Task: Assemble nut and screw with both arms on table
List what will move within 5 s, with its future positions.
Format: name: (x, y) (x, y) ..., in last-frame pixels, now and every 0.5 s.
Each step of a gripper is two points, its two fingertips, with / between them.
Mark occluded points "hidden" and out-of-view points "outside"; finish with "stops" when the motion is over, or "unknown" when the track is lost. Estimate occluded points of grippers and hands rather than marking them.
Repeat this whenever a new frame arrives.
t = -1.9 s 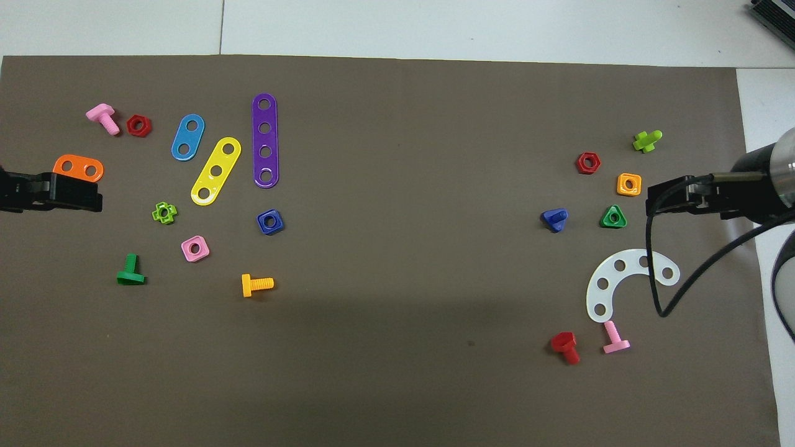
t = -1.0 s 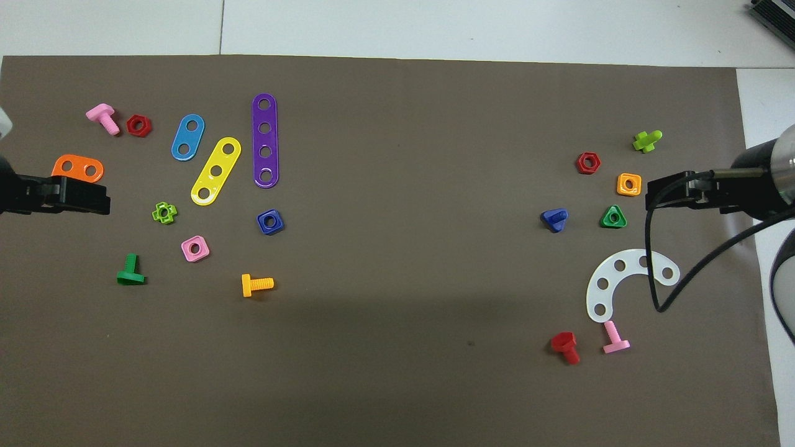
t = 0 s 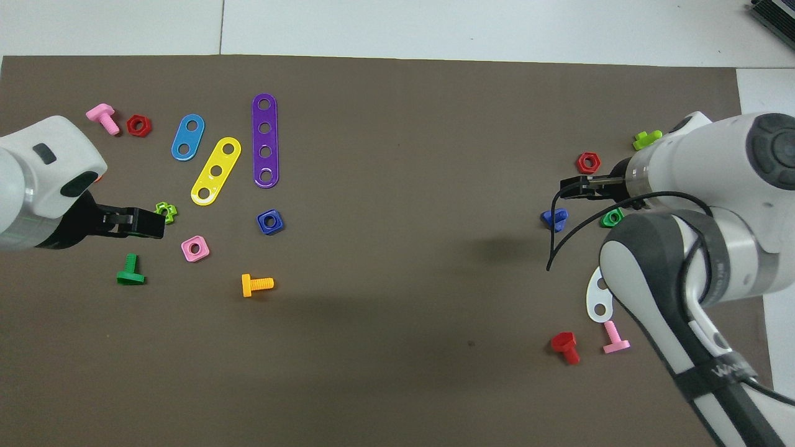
blue screw: (554, 220) (554, 220) (554, 220) (554, 220) (550, 218) (518, 217) (442, 238) hidden hidden (405, 258) (405, 258)
robot's left gripper: (156, 228)/(92, 226) (185, 221)/(129, 224) (222, 208)/(172, 214) (249, 195)/(208, 208) (271, 198)/(234, 214) (283, 204)/(248, 220) (283, 204)/(253, 218) (282, 208)/(255, 221) (280, 209)/(258, 220) (278, 210)/(259, 219) (287, 209)/(268, 217)
robot's right gripper: (617, 193)/(566, 193) (583, 189)/(539, 190) (573, 200)/(532, 202) (571, 210)/(532, 213) (559, 212)/(547, 213) (525, 202)/(516, 202) (447, 232)/(438, 231) (417, 247)/(408, 246) (412, 251)/(401, 249) (467, 230)/(424, 222) (584, 210)/(534, 204)

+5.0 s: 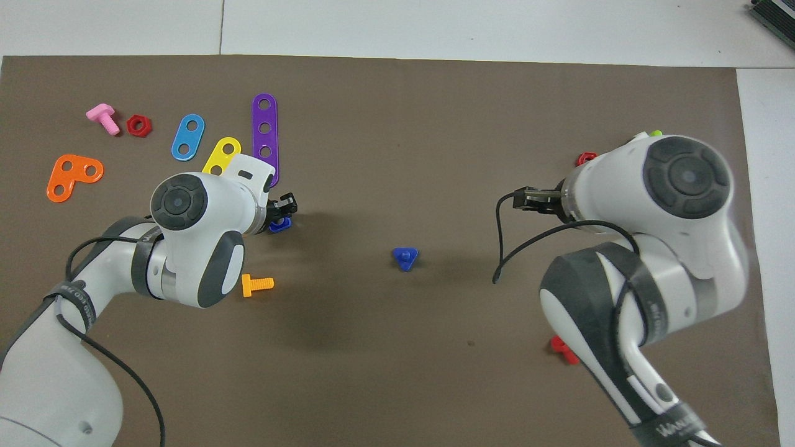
blue square nut: (278, 222) (316, 223) (350, 232) hidden hidden hidden hidden hidden hidden (406, 260) (406, 260)
robot's left gripper: (286, 209)/(267, 217) (323, 211)/(303, 220) (362, 223)/(340, 230) (402, 234)/(380, 239) (416, 245)/(394, 249) (417, 249)/(395, 253) (416, 251)/(395, 254) (423, 250)/(386, 257) (427, 241)/(386, 248) (417, 224)/(374, 233) (394, 234)/(345, 242)
robot's right gripper: (579, 211)/(529, 204) (684, 193)/(626, 186) (731, 186)/(666, 180) (719, 199)/(655, 194) (715, 204)/(651, 200) (714, 204)/(650, 200) (714, 204)/(649, 200) (714, 204)/(649, 200) (712, 204)/(647, 200) (697, 204)/(633, 202) (704, 202)/(639, 200)

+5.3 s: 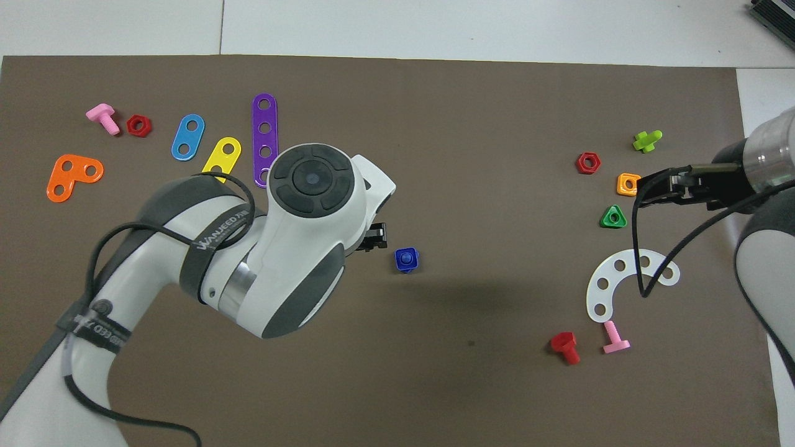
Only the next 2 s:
robot's left gripper: (365, 242)/(314, 246) (304, 234)/(247, 236) (200, 223)/(137, 229) (141, 215)/(72, 228) (128, 204)/(58, 217)

